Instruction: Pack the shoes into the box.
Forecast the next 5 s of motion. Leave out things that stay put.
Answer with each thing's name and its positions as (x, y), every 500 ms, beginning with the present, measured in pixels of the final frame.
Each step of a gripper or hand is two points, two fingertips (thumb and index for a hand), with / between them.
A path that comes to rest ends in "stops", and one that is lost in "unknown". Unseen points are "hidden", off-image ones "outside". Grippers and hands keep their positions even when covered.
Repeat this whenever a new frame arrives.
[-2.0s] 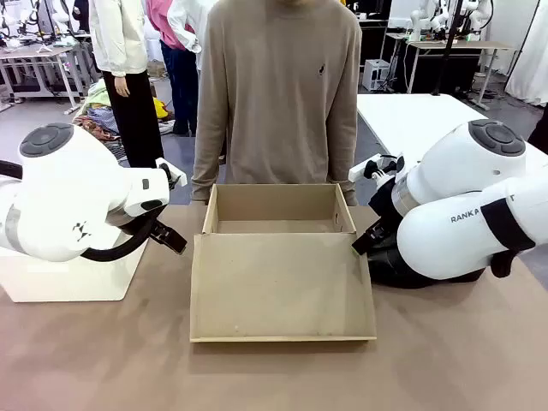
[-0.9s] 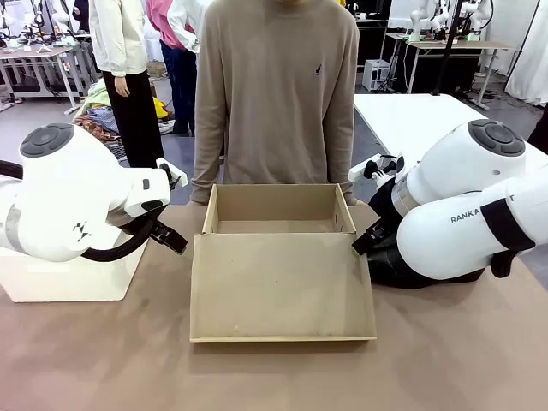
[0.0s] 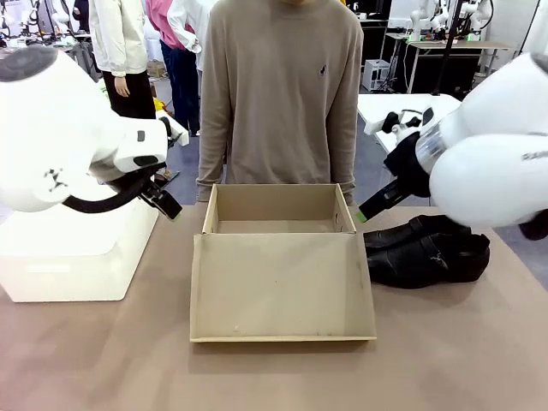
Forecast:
white tissue paper: (72, 221) (72, 221) (72, 221) (72, 221) (72, 221) (72, 221) (78, 216) (120, 187) (213, 137) (248, 134) (250, 141)
hand on the left: outside outside outside outside (196, 174)/(188, 185) (175, 154)/(163, 163) (138, 178)/(120, 189) (131, 137)/(119, 146) outside (236, 84)/(258, 63) (243, 67)/(254, 76)
hand on the right: outside outside outside outside outside outside outside (325, 178)/(331, 190) (278, 132)/(279, 157) (290, 140)/(286, 152) (319, 159)/(304, 170)
robot's left gripper: (174, 217)/(145, 195) (169, 194)/(142, 170) (163, 172)/(145, 145) (162, 151)/(150, 127) (176, 136)/(162, 116) stops
robot's right gripper: (389, 201)/(359, 217) (404, 177)/(379, 197) (403, 162)/(391, 186) (396, 156)/(391, 178) (391, 154)/(388, 173) (393, 156)/(389, 176) (399, 149)/(396, 170) (424, 127)/(425, 147) (451, 117)/(453, 140) stops

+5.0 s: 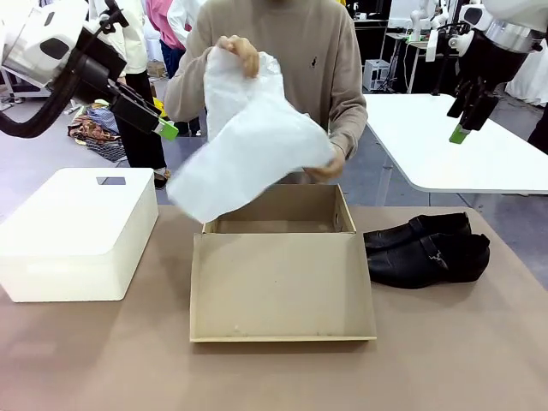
white tissue paper: (250, 141) (265, 171) (279, 193) (279, 224) (287, 248) (290, 262) (287, 262) (282, 263) stops
hand on the left: (243, 67)/(254, 76) (254, 118)/(256, 130) (268, 134)/(269, 147) (266, 140)/(271, 149) (246, 210)/(235, 221) (228, 263)/(210, 279) (228, 258)/(218, 277) (248, 203)/(248, 222) (250, 189)/(250, 206) (268, 199)/(260, 220) (261, 223)/(253, 252)
hand on the right: (319, 159)/(304, 170) (340, 202)/(328, 224) outside (278, 195)/(285, 207) (285, 212)/(290, 222) (289, 220)/(295, 230) (293, 219)/(299, 232) (301, 226)/(306, 238) (300, 197)/(301, 210) (300, 193)/(303, 205) (299, 196)/(305, 207)
robot's right gripper: (452, 119)/(452, 142) (451, 131)/(454, 154) (449, 151)/(451, 174) (446, 160)/(449, 182) (445, 160)/(448, 182) (440, 176)/(445, 198) (442, 188)/(447, 210) (439, 196)/(444, 218) (435, 202)/(441, 224) (431, 210)/(437, 231) (431, 216)/(437, 233)

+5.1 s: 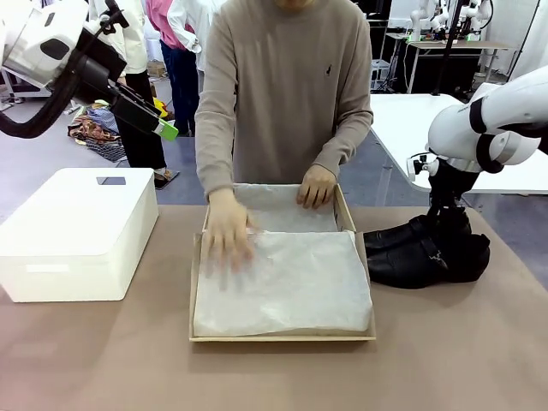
black leather shoe: (420, 235) (420, 235) (421, 224) (424, 207) (426, 191) (411, 182) (399, 183) (389, 186) (380, 185) (344, 182) (304, 190)
hand on the left: (258, 228)/(251, 259) (264, 184)/(248, 210) (256, 181)/(239, 202) (241, 186)/(233, 199) outside outside outside outside outside outside outside
hand on the right: (299, 196)/(305, 207) (299, 197)/(305, 207) (315, 199)/(320, 207) (341, 201)/(346, 206) outside outside outside outside outside outside outside
robot's right gripper: (431, 218)/(436, 233) (432, 226)/(434, 231) (434, 227)/(434, 228) (445, 206)/(445, 206) (449, 190)/(449, 191) (439, 177)/(439, 178) (413, 179)/(414, 180) (414, 181)/(414, 182) (408, 181)/(408, 182) (371, 177)/(371, 178) (331, 185)/(331, 185)

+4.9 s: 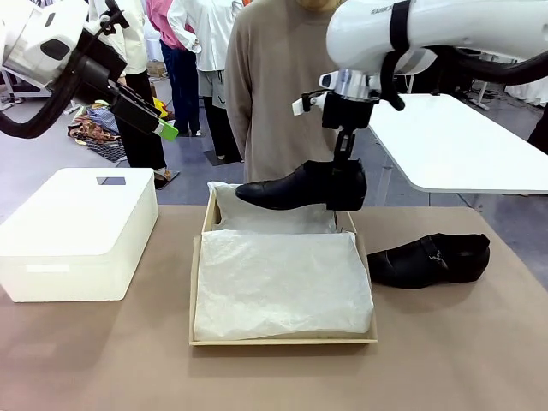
black leather shoe: (307, 187) (296, 200) (291, 206) (286, 211) (283, 215) (284, 220) (285, 223) stops
robot's right gripper: (337, 183)/(337, 183) (322, 194)/(322, 195) (315, 198)/(315, 198) (309, 204)/(309, 205) (306, 209)/(306, 209) (307, 211)/(306, 214) (306, 193)/(303, 203) (308, 183)/(306, 196) (308, 184)/(306, 197) (327, 162)/(326, 177) (384, 155)/(389, 174)

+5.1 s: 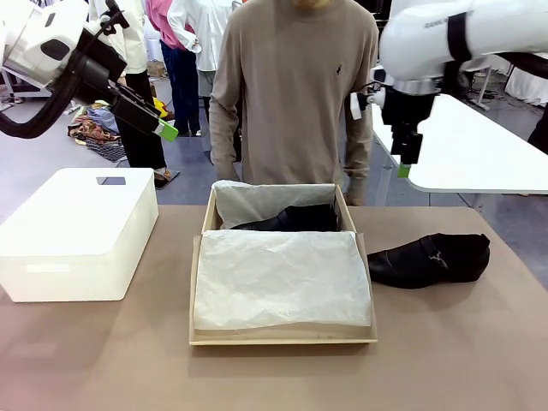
white tissue paper: (281, 260) (281, 260) (281, 260) (281, 260) (281, 260) (281, 260) (281, 260) (281, 253) (280, 238) (281, 259) (281, 265)
black leather shoe: (285, 224) (285, 224) (285, 221) (279, 207) (278, 207) (280, 215) (281, 217) (281, 218) (280, 218) hidden hidden
hand on the left: (239, 186)/(232, 196) (292, 200)/(284, 217) (296, 202)/(301, 212) (286, 182)/(281, 194) (263, 189)/(262, 212) (259, 201)/(263, 215) (259, 188)/(258, 196) (250, 170)/(246, 177) (227, 144)/(222, 158) (246, 178)/(227, 208) (260, 204)/(245, 227)
hand on the right: (347, 204)/(354, 212) (350, 201)/(359, 206) (321, 143)/(323, 154) (307, 183)/(304, 219) (307, 189)/(300, 217) (306, 205)/(302, 223) (307, 204)/(311, 217) (314, 189)/(321, 200) (327, 151)/(332, 165) (297, 174)/(301, 191) (288, 199)/(296, 223)
robot's right gripper: (395, 156)/(400, 176) (412, 167)/(416, 187) (411, 167)/(415, 188) (412, 168)/(416, 189) (439, 183)/(447, 206) (450, 197)/(460, 220) (449, 197)/(460, 220) (449, 204)/(460, 226) (451, 216)/(463, 238) (450, 222)/(462, 244) (446, 227)/(458, 249)

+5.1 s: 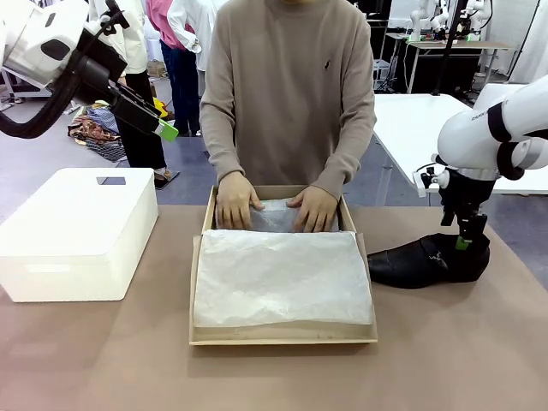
black leather shoe: (431, 261) (430, 259) (430, 257) (430, 253) (433, 241) (439, 212) (430, 202) (421, 192) (408, 182) (385, 176) (376, 176)
hand on the left: (262, 208)/(248, 229) (264, 192)/(254, 208) (265, 176)/(259, 188) (266, 164)/(264, 172) outside outside outside outside outside outside outside
hand on the right: (288, 204)/(296, 229) (308, 204)/(316, 224) (329, 205)/(337, 218) (346, 205)/(353, 214) outside outside outside outside outside outside outside
robot's right gripper: (446, 228)/(458, 249) (442, 231)/(454, 253) (443, 240)/(450, 253) (447, 248)/(449, 251) (456, 235)/(457, 236) (468, 214)/(468, 215) (469, 213)/(469, 214) (466, 214)/(466, 214) (437, 189)/(436, 189) (404, 182)/(402, 182) (399, 185)/(397, 185)

